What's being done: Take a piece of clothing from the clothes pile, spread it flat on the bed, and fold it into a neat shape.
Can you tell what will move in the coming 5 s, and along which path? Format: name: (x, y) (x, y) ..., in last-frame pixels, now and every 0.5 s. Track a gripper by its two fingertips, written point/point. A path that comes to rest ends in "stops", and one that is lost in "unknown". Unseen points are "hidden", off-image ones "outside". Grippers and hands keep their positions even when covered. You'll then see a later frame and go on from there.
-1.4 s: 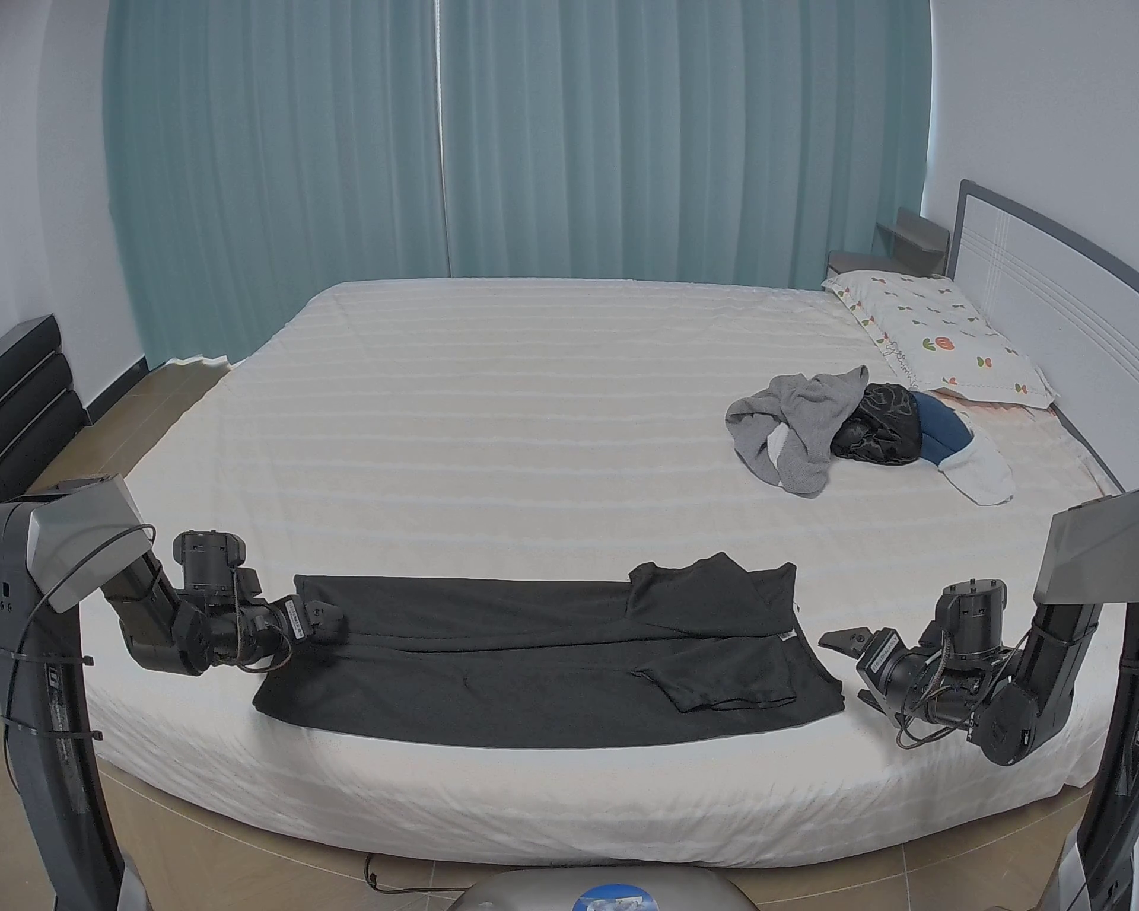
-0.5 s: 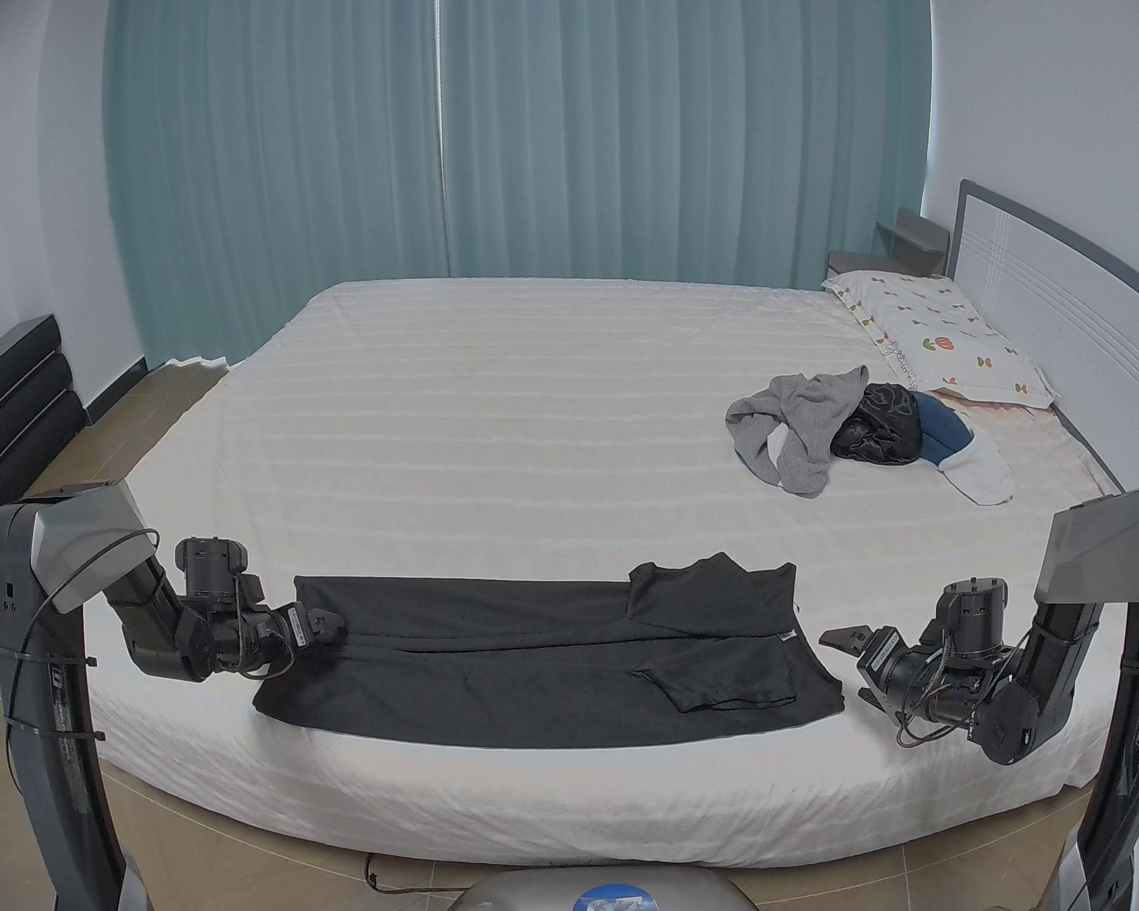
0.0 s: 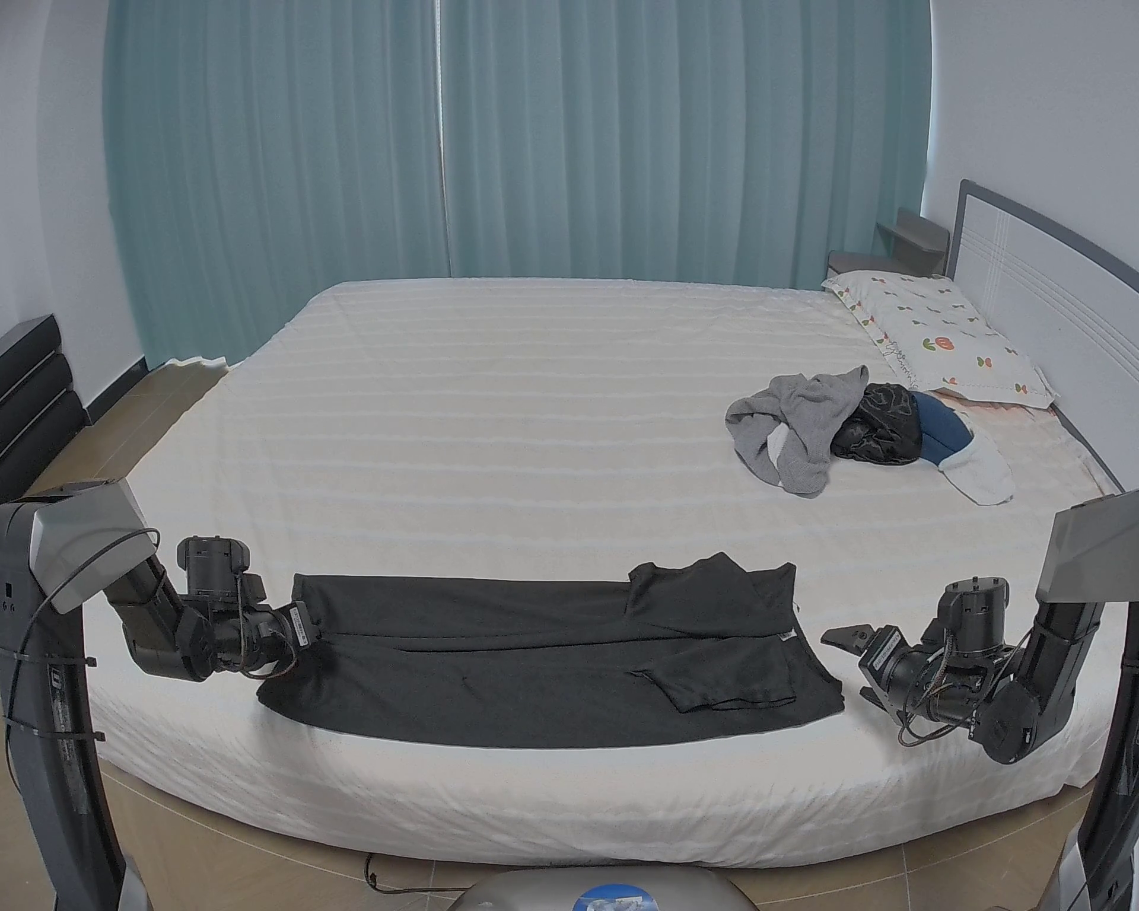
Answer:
black shirt: (555, 655) (557, 643) (560, 631) (547, 626) (523, 625) (482, 624) (443, 629) (431, 634) (431, 635) (435, 635) (467, 634)
robot's left gripper: (311, 632)/(315, 631) (309, 624)/(314, 622) (319, 601)/(323, 599) (329, 590)/(333, 587) (356, 574)/(361, 572) (412, 555)/(418, 552) (472, 564)/(478, 562) (483, 588)/(558, 554) (460, 577)/(531, 528) (382, 639)/(437, 577) (326, 633)/(369, 567)

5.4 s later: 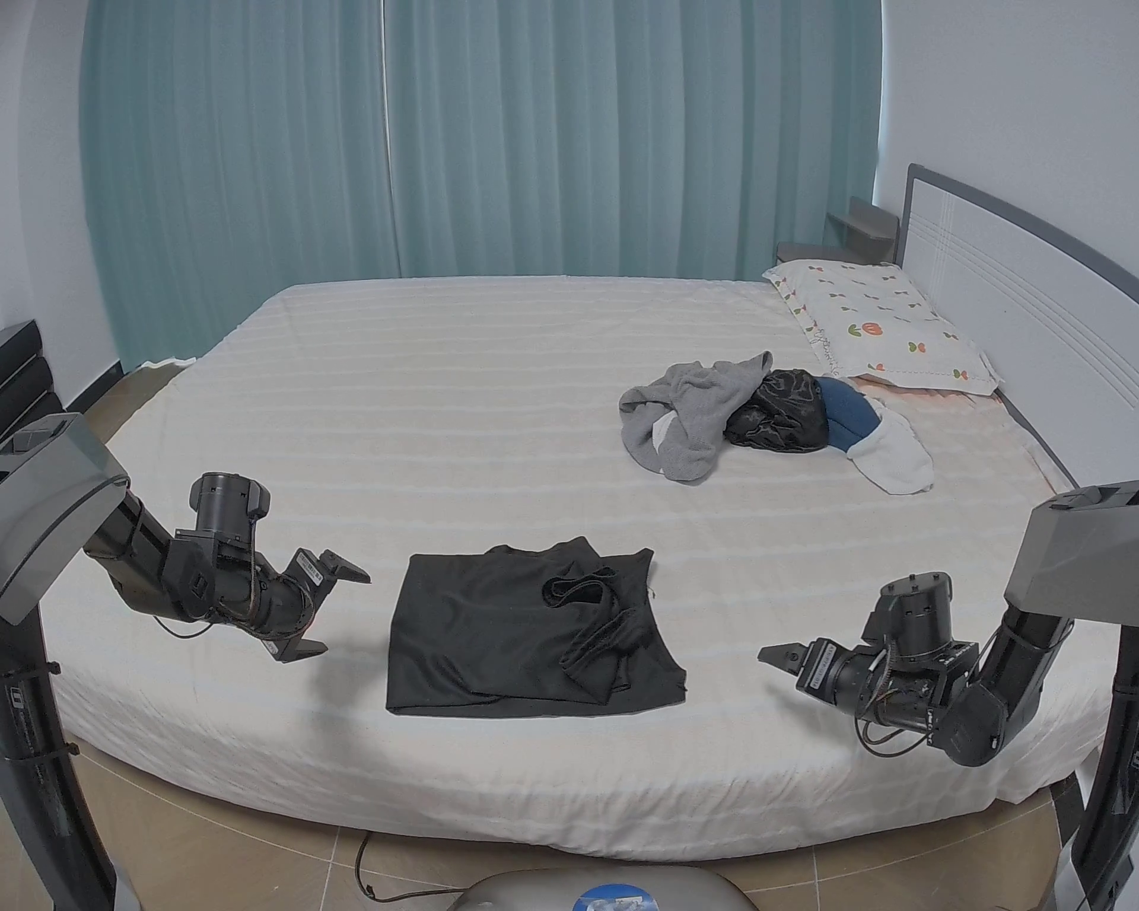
black shirt: (529, 635) (597, 638) (626, 642) (628, 644) (630, 644) (632, 653) (634, 678) stops
robot's left gripper: (324, 647)/(366, 582) (326, 654)/(367, 590) (327, 655)/(368, 591) (327, 655)/(368, 591) (327, 655)/(368, 592) (325, 655)/(367, 592) (326, 656)/(368, 593) (327, 657)/(369, 594) (327, 657)/(369, 594) (373, 629)/(423, 570) (456, 610)/(513, 560)
robot's right gripper: (757, 644)/(817, 675) (695, 646)/(767, 667) (681, 645)/(759, 653) (741, 656)/(816, 663) (793, 635)/(862, 651) (725, 586)/(792, 618) (620, 633)/(694, 655) (625, 610)/(695, 635) (712, 557)/(771, 592) (710, 562)/(765, 596) (697, 564)/(752, 597)

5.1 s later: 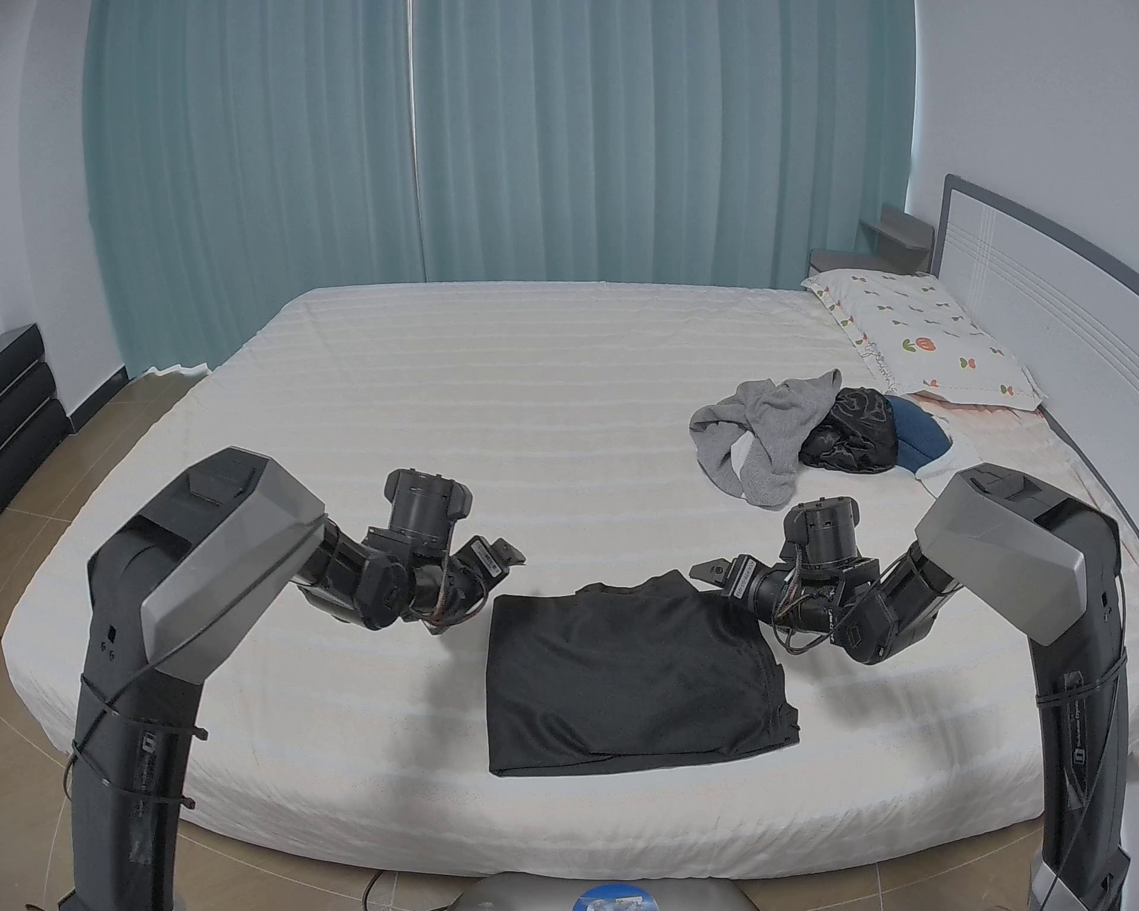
robot's left gripper: (470, 613)/(528, 564) (503, 602)/(507, 599) (498, 602)/(502, 599) (498, 603)/(502, 600) (472, 619)/(526, 571) (449, 595)/(492, 535) (432, 581)/(469, 517) stops
robot's right gripper: (697, 563)/(751, 596) (696, 566)/(751, 598) (725, 574)/(729, 576) (736, 561)/(740, 564) (720, 548)/(773, 582) (749, 638)/(802, 670) (730, 670)/(784, 693) (762, 694)/(765, 695) (792, 697)/(794, 697) (771, 691)/(811, 702) (744, 588)/(798, 615)

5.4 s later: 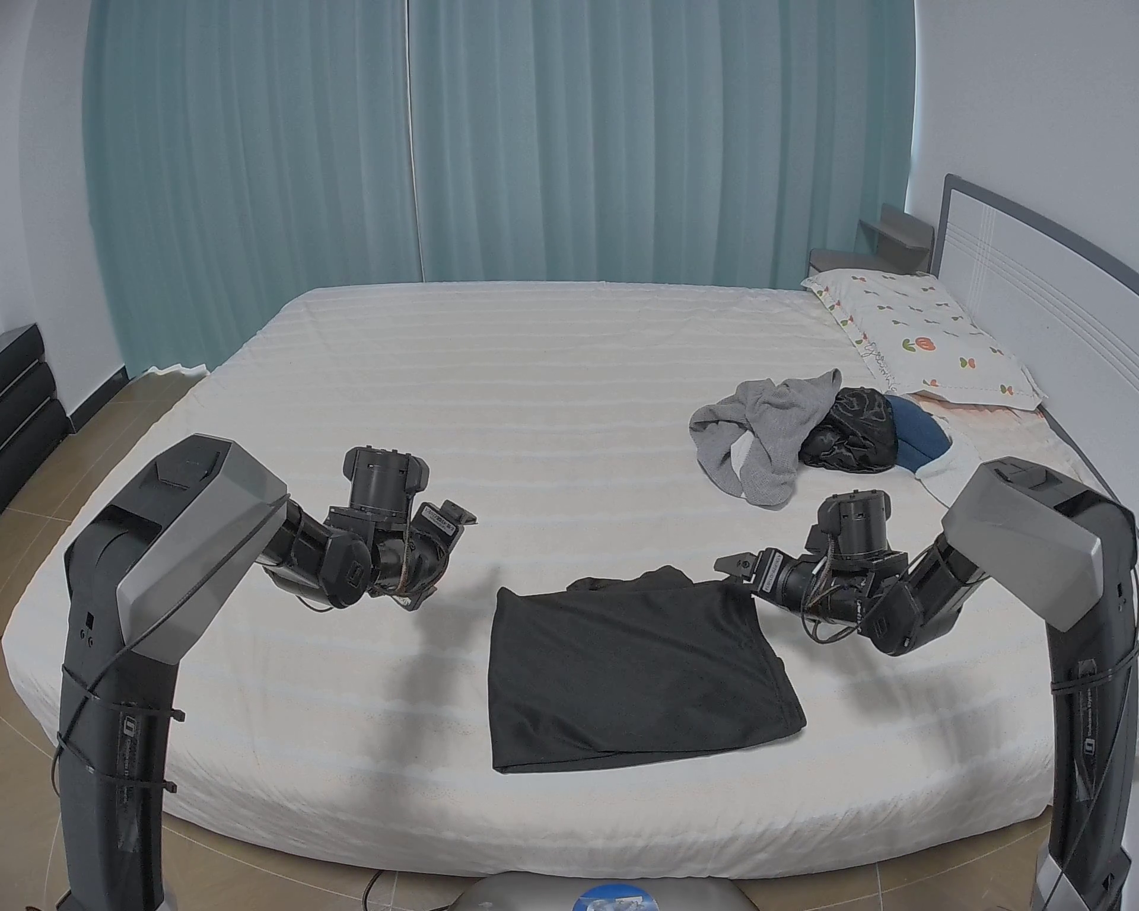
robot's left gripper: (433, 586)/(472, 522) (434, 587)/(472, 524) (434, 591)/(475, 529) (475, 605)/(527, 552) (511, 600)/(521, 591) (502, 597)/(506, 594) (491, 610)/(519, 587) (471, 613)/(522, 560) (446, 594)/(488, 531) stops
robot's right gripper: (719, 556)/(774, 584) (741, 567)/(744, 569) (751, 549)/(754, 551) (748, 550)/(751, 551) (746, 548)/(749, 550) (751, 547)/(754, 549) (733, 536)/(767, 557) (745, 584)/(798, 618) (758, 675)/(812, 705) (789, 699)/(793, 701) (800, 704)/(803, 706)

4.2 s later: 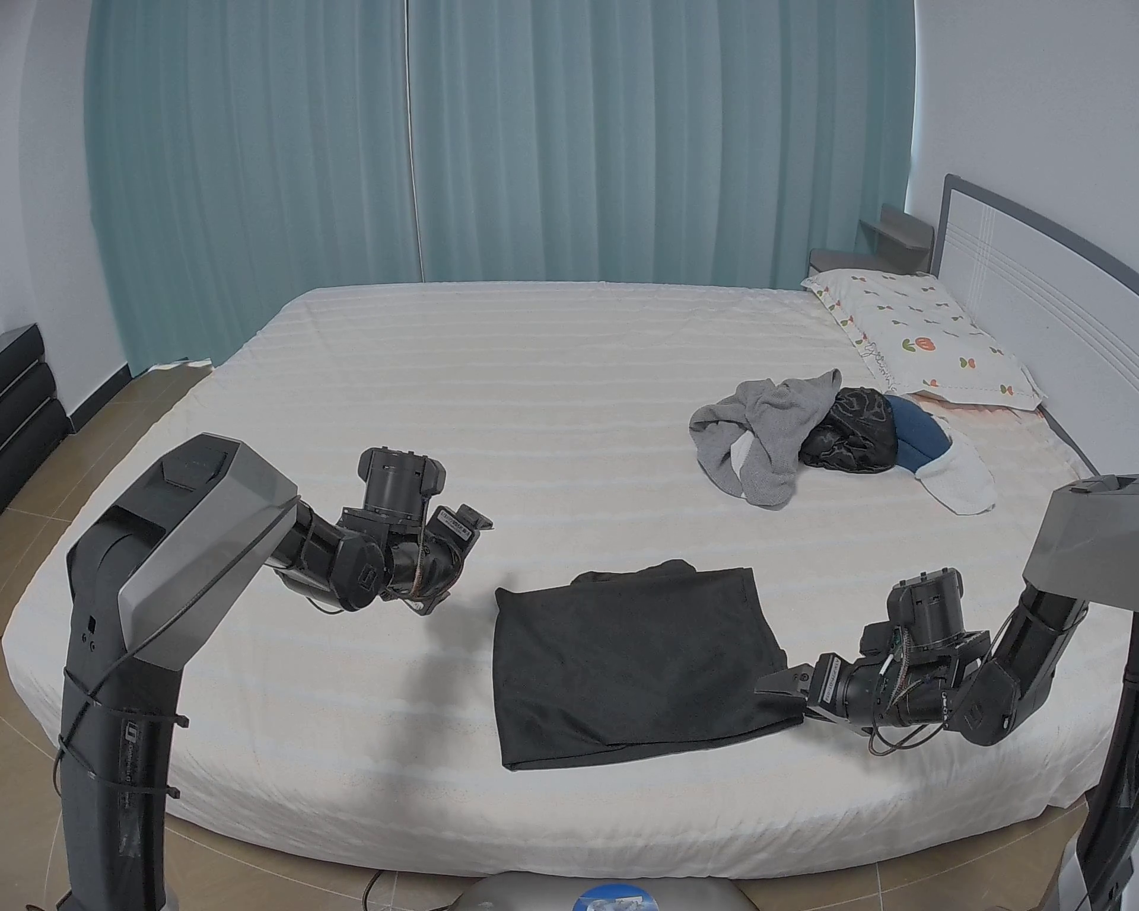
robot's left gripper: (444, 591)/(485, 527) (443, 590)/(484, 527) (443, 592)/(485, 529) (443, 591)/(485, 528) (443, 594)/(485, 531) (446, 599)/(489, 537) (447, 600)/(490, 538) (447, 601)/(491, 539) (446, 606)/(491, 546) (460, 653)/(519, 606) (497, 669)/(566, 640)
robot's right gripper: (764, 678)/(805, 701) (793, 703)/(797, 705) (803, 706)/(806, 707) (776, 665)/(830, 693) (744, 558)/(795, 590) (719, 544)/(766, 579) (745, 554)/(747, 556) (748, 547)/(751, 549) (738, 534)/(781, 570) (789, 595)/(836, 635) (818, 610)/(857, 658)

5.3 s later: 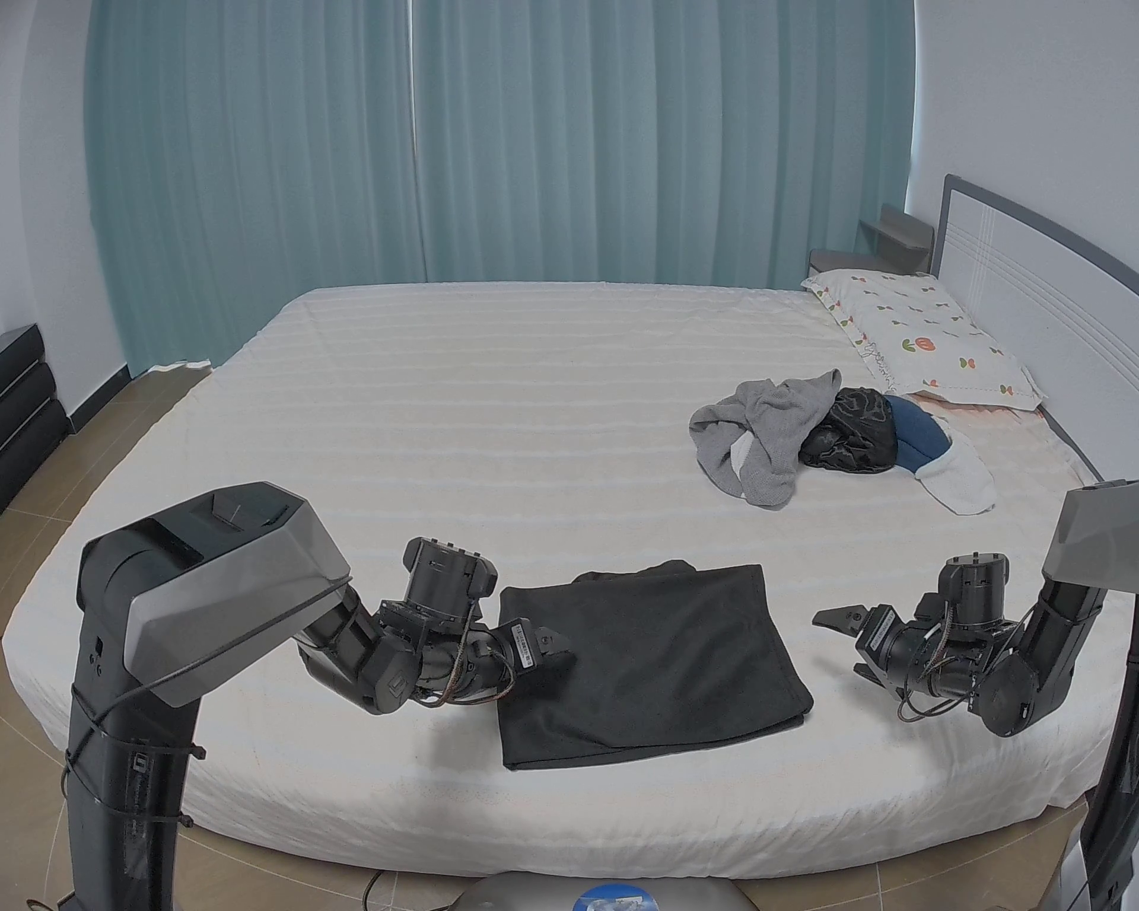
robot's left gripper: (506, 671)/(561, 648) (521, 657)/(525, 655) (511, 651)/(516, 649) (512, 649)/(516, 647) (509, 646)/(513, 644) (507, 644)/(511, 642) (501, 647)/(505, 645) (502, 649)/(507, 647) (486, 665)/(527, 644) (466, 667)/(535, 632) (435, 643)/(497, 592)
robot's right gripper: (820, 611)/(858, 659) (821, 616)/(860, 664) (827, 618)/(865, 667) (826, 622)/(865, 670) (824, 623)/(863, 671) (823, 625)/(862, 673) (823, 625)/(862, 673) (823, 625)/(862, 673) (823, 627)/(862, 674) (822, 631)/(861, 678) (810, 631)/(854, 675)

